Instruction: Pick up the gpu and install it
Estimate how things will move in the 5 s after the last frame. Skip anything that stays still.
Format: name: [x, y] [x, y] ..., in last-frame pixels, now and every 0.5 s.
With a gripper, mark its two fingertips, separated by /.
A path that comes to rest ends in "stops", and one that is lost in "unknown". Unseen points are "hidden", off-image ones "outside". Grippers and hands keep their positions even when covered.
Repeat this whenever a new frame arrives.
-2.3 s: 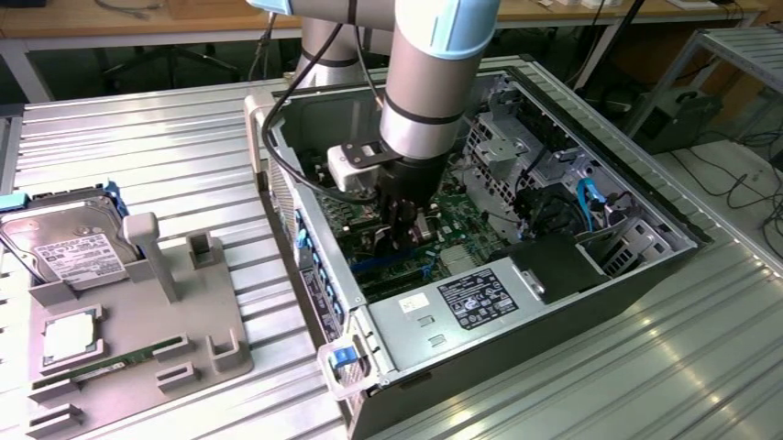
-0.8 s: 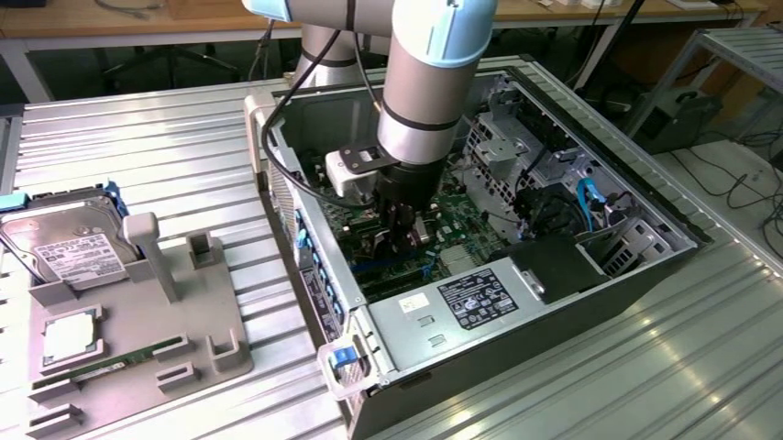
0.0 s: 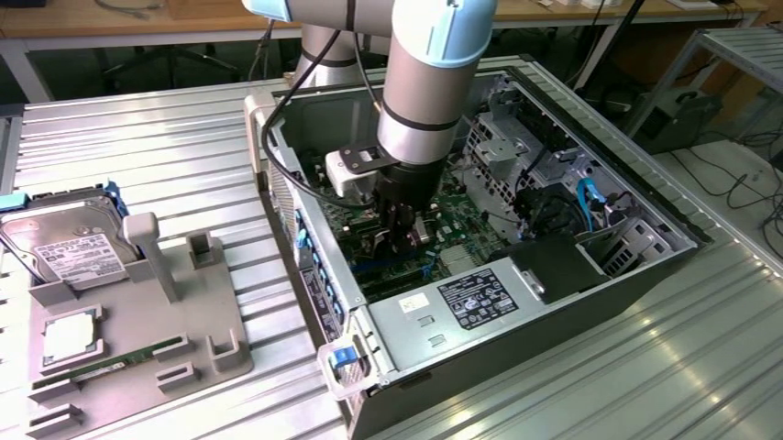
gripper: [386, 245]/[391, 255] [385, 247]/[391, 257] [384, 250]/[390, 260] [384, 250]/[390, 260] [384, 250]/[390, 260] [384, 250]/[390, 260] [384, 249]/[390, 260] [385, 238]/[393, 253] [389, 225]/[397, 240] [390, 219]/[399, 234] [394, 225]/[395, 228]

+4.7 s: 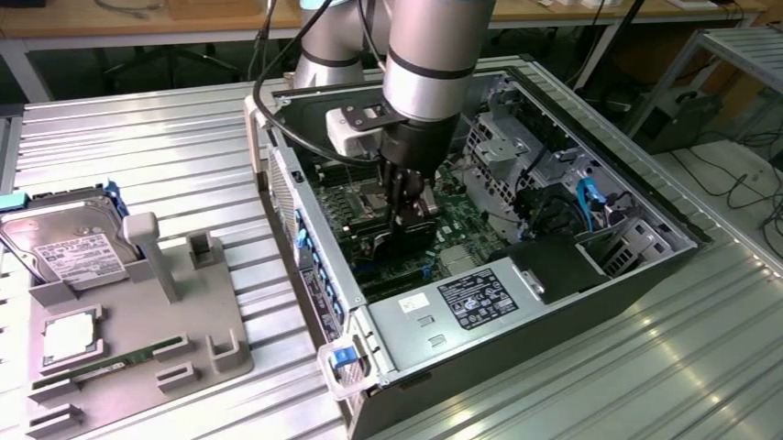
gripper: [392, 223]/[397, 231] [394, 226]/[395, 227] [394, 226]/[395, 227] [394, 226]/[395, 227] [394, 226]/[395, 227] [389, 228]/[389, 228] [384, 229]/[384, 230] [379, 231]/[380, 231] [377, 231]/[377, 231] [372, 232]/[373, 232] [371, 236]/[371, 236]

